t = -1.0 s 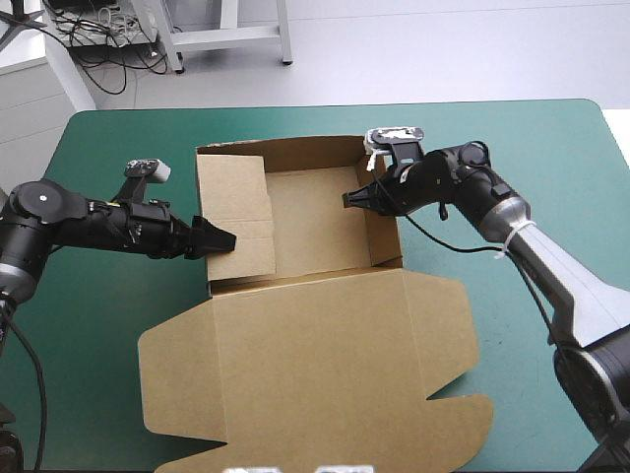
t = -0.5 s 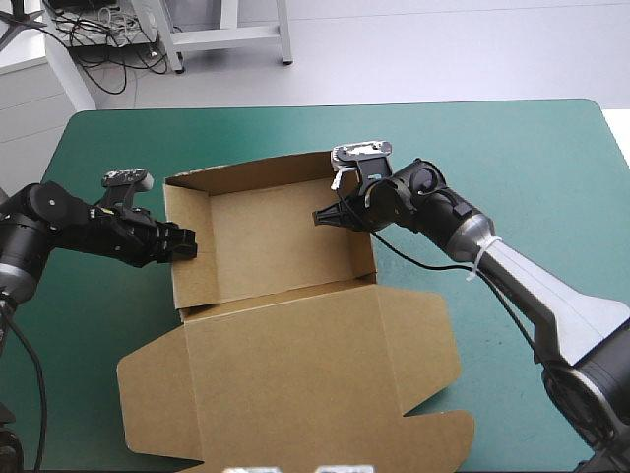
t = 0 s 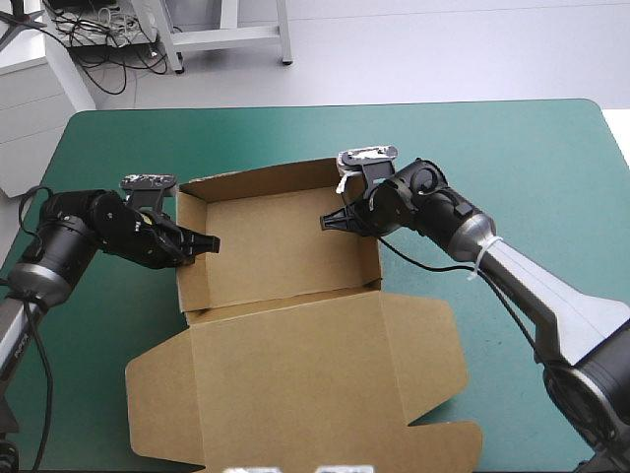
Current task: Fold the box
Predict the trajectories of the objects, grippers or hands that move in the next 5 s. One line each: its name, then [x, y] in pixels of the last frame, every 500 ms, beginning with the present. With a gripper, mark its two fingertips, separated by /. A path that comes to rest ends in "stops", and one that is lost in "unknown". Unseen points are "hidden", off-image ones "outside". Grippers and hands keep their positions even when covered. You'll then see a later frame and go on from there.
brown cardboard box: [293, 335] [310, 333] [315, 334] [319, 335] [322, 335] [325, 334] [328, 332] stops
left gripper: [200, 258]/[193, 261] [226, 240]/[219, 242] [243, 237]/[236, 238] [258, 235]/[245, 234] [272, 234]/[239, 229] [260, 211]/[227, 206] [239, 182]/[213, 178] [158, 195]/[133, 152] [148, 311]/[123, 264] [138, 426]/[115, 375] [139, 439]/[117, 386]
right gripper: [356, 234]/[363, 233] [385, 234]/[392, 234] [395, 241]/[402, 241] [397, 243]/[411, 243] [383, 239]/[419, 238] [387, 206]/[428, 204] [396, 165]/[437, 162] [394, 166]/[437, 164] [388, 199]/[429, 197] [383, 232]/[421, 231] [396, 230]/[414, 229]

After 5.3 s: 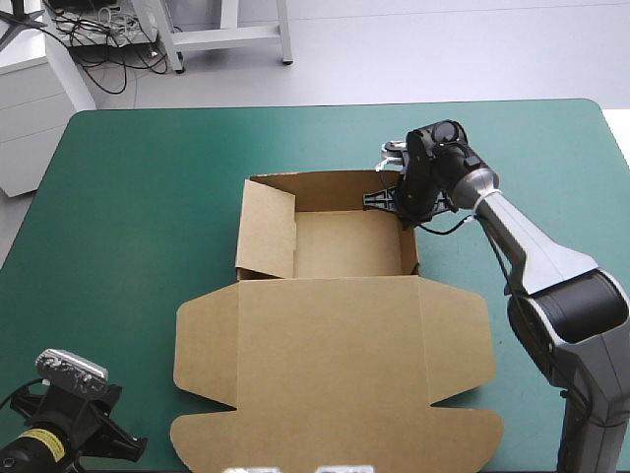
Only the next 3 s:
brown cardboard box: [332, 329] [444, 302] [538, 280] [547, 281] [544, 282] [540, 283] [537, 284]

